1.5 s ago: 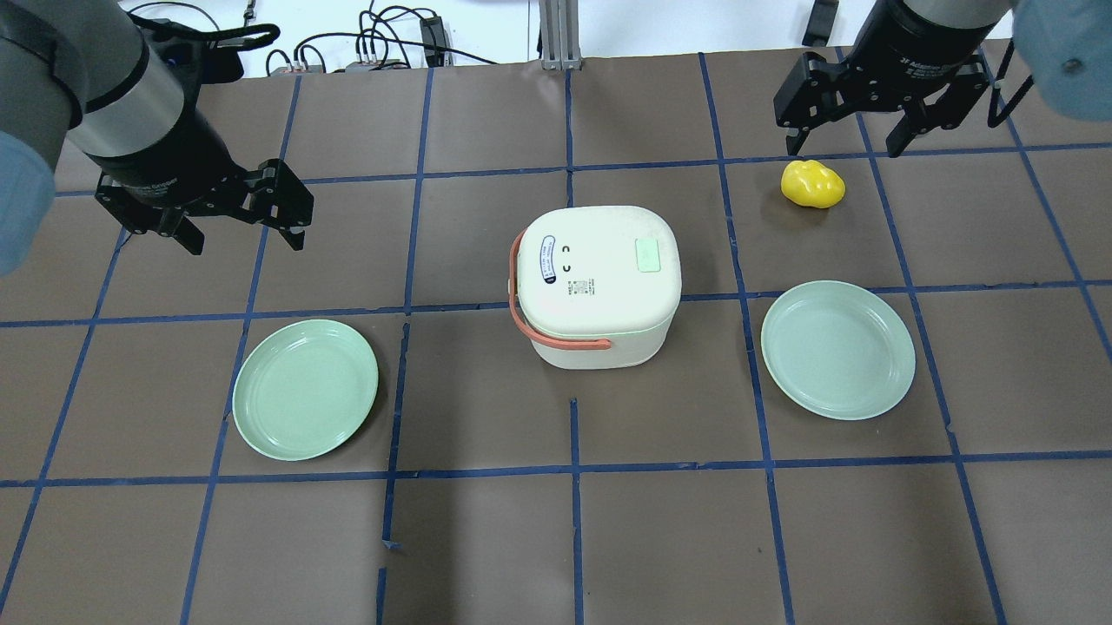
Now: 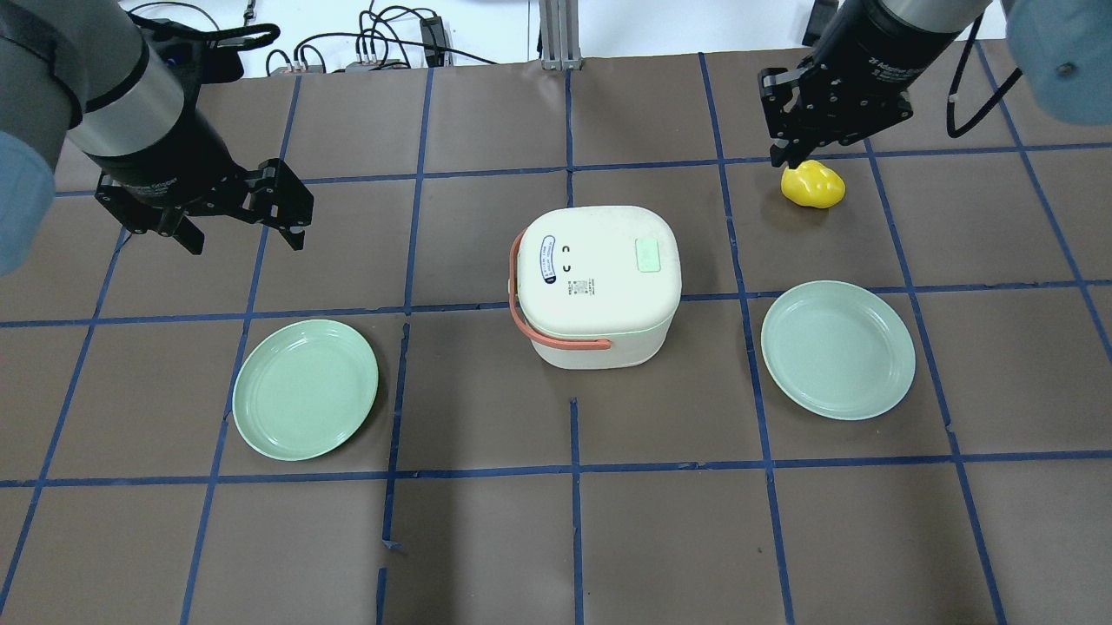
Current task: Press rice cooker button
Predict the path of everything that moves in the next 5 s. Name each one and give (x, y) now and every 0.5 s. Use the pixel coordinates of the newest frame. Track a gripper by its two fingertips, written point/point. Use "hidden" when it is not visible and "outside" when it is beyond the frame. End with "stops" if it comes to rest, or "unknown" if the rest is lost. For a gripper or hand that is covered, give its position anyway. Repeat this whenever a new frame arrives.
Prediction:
robot's right gripper: (774, 159)/(791, 160) (703, 188)/(703, 188) (680, 223)/(680, 223) (664, 218)/(664, 218) (657, 218)/(657, 218) (645, 211)/(646, 211) (644, 224)/(645, 224) (645, 229)/(645, 229) (645, 233)/(645, 233) stops

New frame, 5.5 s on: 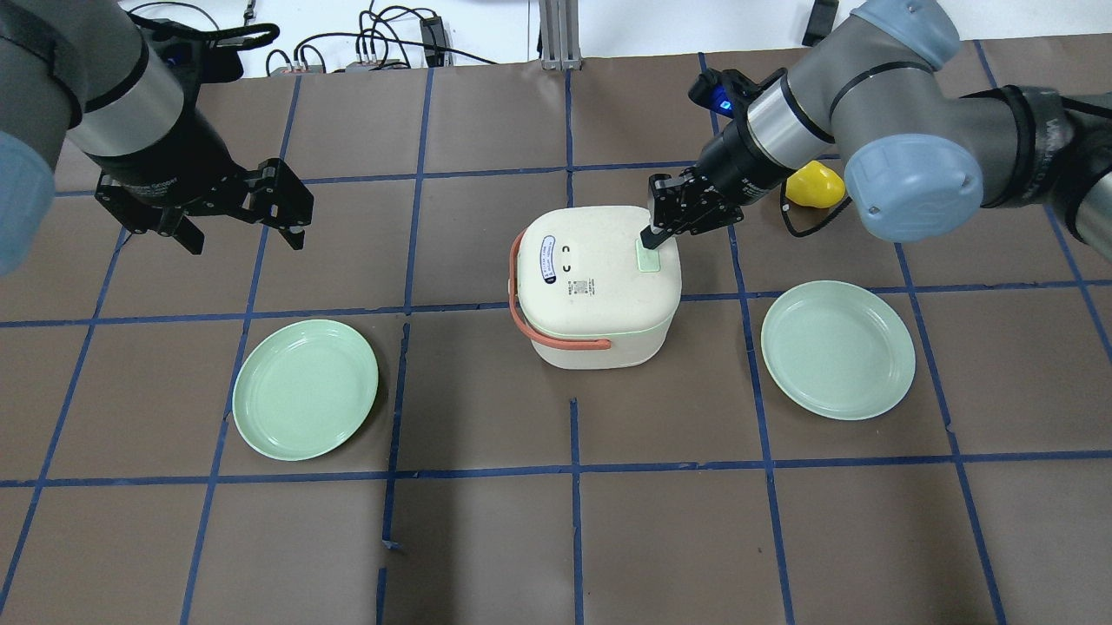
robot's right gripper: (646, 241)/(647, 241) (646, 244)/(647, 244) (647, 245)/(647, 245) (647, 247)/(647, 247) (647, 242)/(647, 242) (667, 222)/(701, 223) (740, 176)/(822, 167) (762, 131)/(853, 122) (778, 125)/(872, 115) (796, 142)/(881, 134) (787, 142)/(875, 135)

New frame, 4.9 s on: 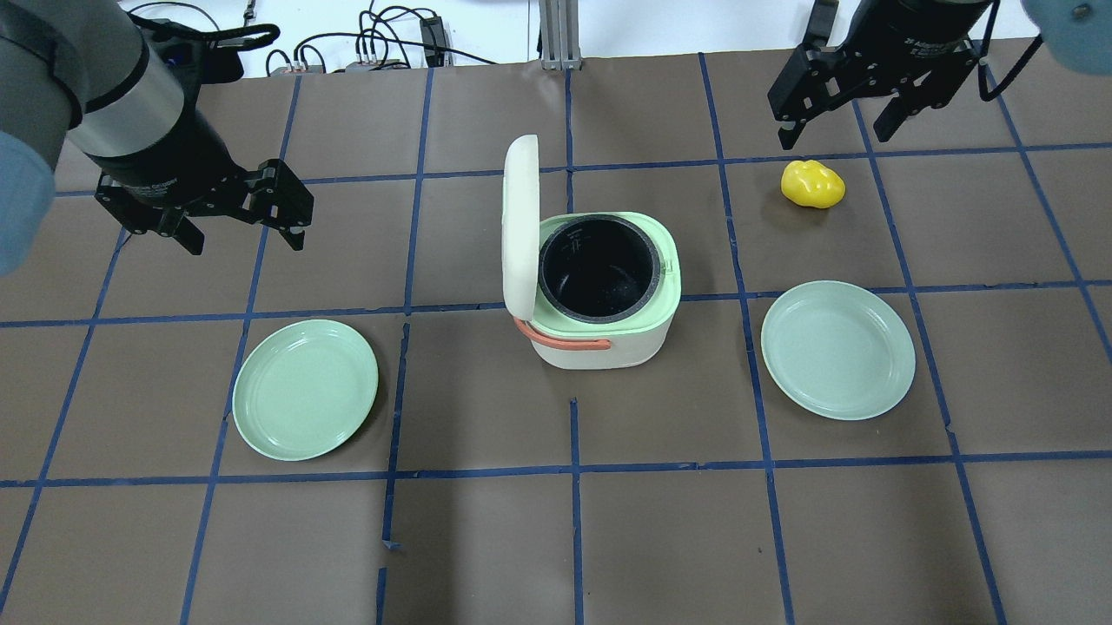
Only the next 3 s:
robot's right gripper: (787, 141)/(876, 134) (782, 145)/(871, 137) (766, 157)/(856, 147) (772, 173)/(861, 164) (775, 173)/(864, 163) (779, 179)/(869, 170) (779, 180)/(870, 177)

